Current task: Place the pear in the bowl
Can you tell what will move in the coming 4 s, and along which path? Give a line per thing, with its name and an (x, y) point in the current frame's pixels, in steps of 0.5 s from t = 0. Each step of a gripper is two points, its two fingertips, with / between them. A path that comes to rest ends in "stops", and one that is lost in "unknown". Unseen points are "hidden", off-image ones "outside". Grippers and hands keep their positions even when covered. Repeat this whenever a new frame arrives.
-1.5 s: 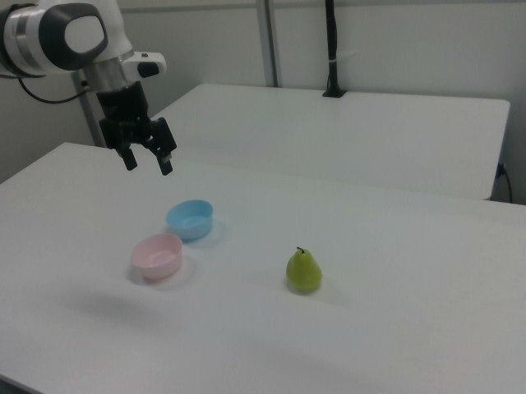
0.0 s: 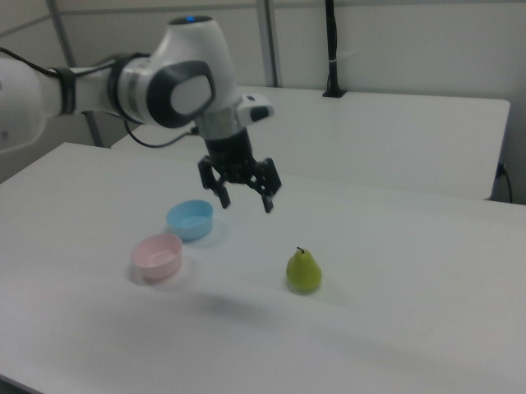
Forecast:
green pear: (303, 272) (303, 272) (298, 266) (288, 255) (278, 244) (215, 236) (157, 230) (159, 241) (161, 250)
gripper: (268, 209)/(229, 206) (308, 246)/(269, 242) (316, 264)/(280, 261) (314, 266)/(287, 264) (293, 243)/(266, 241) (214, 215)/(187, 214) (165, 230)/(141, 228) (168, 243)/(146, 242) (173, 241)/(143, 239)

